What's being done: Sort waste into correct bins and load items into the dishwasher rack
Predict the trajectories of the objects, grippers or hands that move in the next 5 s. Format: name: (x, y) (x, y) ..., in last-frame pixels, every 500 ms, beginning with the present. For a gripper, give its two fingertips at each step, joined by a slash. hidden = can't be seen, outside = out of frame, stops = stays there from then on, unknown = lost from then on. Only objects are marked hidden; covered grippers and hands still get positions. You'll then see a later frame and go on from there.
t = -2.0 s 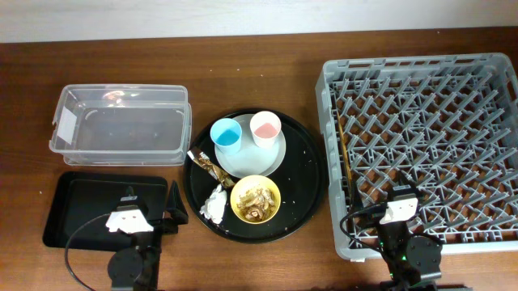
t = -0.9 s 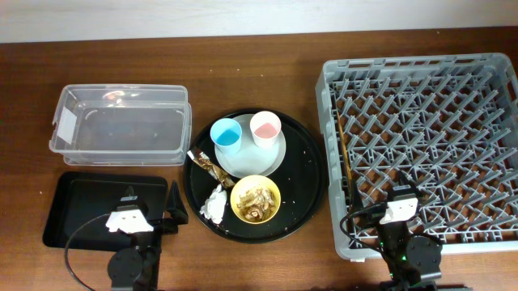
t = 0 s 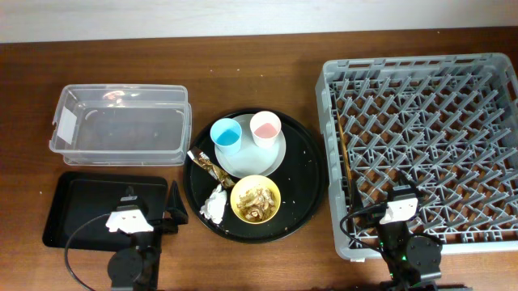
robot's left gripper: (133, 188)/(174, 183) (133, 187)/(174, 183) (133, 187)/(174, 183) (133, 187)/(174, 183) (133, 188)/(174, 183) (133, 187)/(174, 183) (133, 187)/(174, 183) (133, 188)/(174, 183) (124, 185)/(169, 182) (168, 145)/(185, 143) (204, 205)/(222, 204)

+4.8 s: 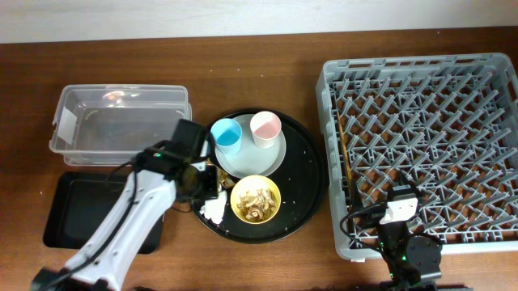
crumpled white napkin: (215, 205) (215, 205) hidden hidden (132, 133) (132, 133) (132, 133) (132, 133) (132, 133) hidden (132, 133)
gold foil wrapper: (210, 168) (210, 168) (210, 168) (210, 168) (210, 168) (210, 168) hidden hidden (210, 168) (125, 114) (144, 113)
robot's left gripper: (200, 192)/(216, 190) (208, 210)/(222, 209) (189, 148)/(191, 147) (127, 115)/(134, 112) (113, 122)/(134, 110) (203, 171)/(221, 164) (210, 178)/(221, 171) (213, 181)/(221, 176) (211, 177)/(211, 177) (120, 115)/(120, 115) (132, 156)/(141, 149)

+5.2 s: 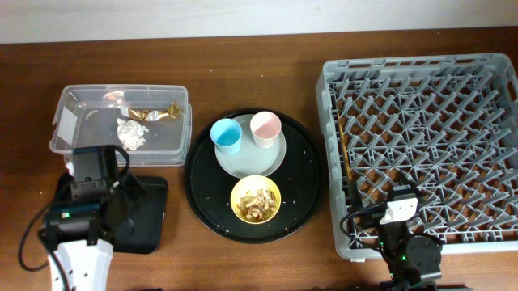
yellow bowl: (256, 200) (256, 200) (256, 200) (256, 200) (256, 200) (256, 200) (251, 199) (224, 193) stops
food scraps: (256, 205) (256, 205) (256, 205) (256, 205) (256, 205) (256, 205) (252, 204) (226, 198) stops
robot's left gripper: (130, 194)/(130, 194) (153, 226)/(153, 226) (151, 213)/(151, 213) (164, 199)/(165, 198) (163, 150)/(177, 146) (230, 178)/(246, 181) (228, 196)/(240, 198) (195, 189)/(201, 189) (195, 164)/(215, 163) (242, 190)/(258, 191) (242, 200)/(249, 200)

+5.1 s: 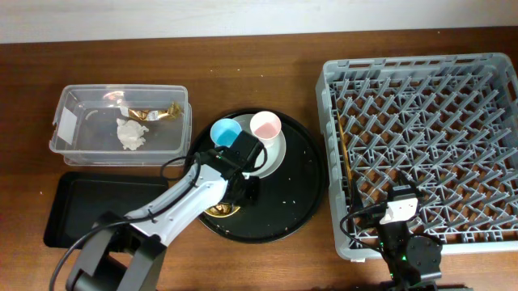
yellow bowl: (221, 193) (215, 199) (164, 210) (116, 193) (113, 182) (112, 176) (109, 175) (129, 172) (180, 172) (220, 192) (235, 196)
food scraps: (222, 199) (215, 205) (163, 213) (112, 205) (112, 207) (116, 212) stops
robot's left gripper: (245, 199)/(246, 199) (238, 200)/(238, 200) (188, 200)/(188, 200) (112, 175)/(112, 175) (105, 172)/(105, 172) (107, 172)/(107, 172) (100, 172)/(100, 172) (113, 174)/(113, 174) (205, 168)/(205, 168) (250, 198)/(250, 198) (243, 184)/(258, 186)

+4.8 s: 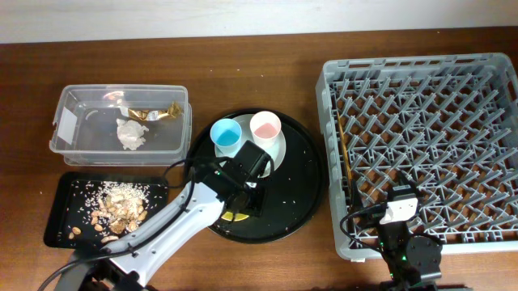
blue cup: (227, 136) (227, 136) (230, 136) (232, 131) (234, 107) (254, 100) (253, 89) (244, 83) (247, 87) (268, 97) (284, 106)
robot's left gripper: (248, 201)/(258, 204) (209, 126)/(223, 126) (212, 136)/(224, 135) (219, 135)/(219, 135) (217, 107)/(217, 107) (241, 95)/(241, 95) (233, 86)/(233, 86) (224, 81)/(224, 81) (228, 83)/(228, 83) (251, 89)/(251, 89) (276, 101)/(276, 101)
robot's right gripper: (354, 181)/(396, 174) (354, 181)/(396, 174) (354, 181)/(396, 174) (354, 181)/(396, 174) (354, 181)/(396, 174) (354, 181)/(396, 174) (354, 181)/(396, 174) (360, 178)/(406, 162) (320, 138)/(352, 104) (305, 141)/(317, 101) (292, 144)/(300, 98)

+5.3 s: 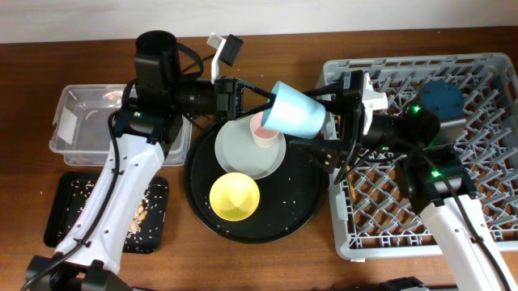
blue cup: (294, 111) (293, 109) (316, 97) (376, 92) (383, 102) (375, 118) (371, 127) stops
pink cup: (265, 129) (265, 129) (265, 129) (265, 129) (265, 129) (265, 129) (265, 129) (266, 130) (265, 119) (264, 71) (287, 86)
robot's left gripper: (277, 101)/(277, 101) (277, 102)/(277, 102) (225, 72)/(226, 73) (218, 89)/(223, 87) (225, 95)/(233, 94) (224, 95)/(232, 94) (239, 101)/(249, 102) (247, 126)/(256, 126) (257, 129)/(257, 129) (244, 67)/(244, 67) (280, 84)/(280, 84)
robot's right gripper: (291, 143)/(299, 98) (293, 134)/(298, 105) (304, 113)/(320, 101) (387, 99)/(409, 102) (376, 118)/(397, 121) (369, 123)/(396, 126) (370, 111)/(403, 116) (370, 112)/(403, 116) (370, 110)/(404, 115) (331, 99)/(348, 87) (295, 114)/(302, 91)

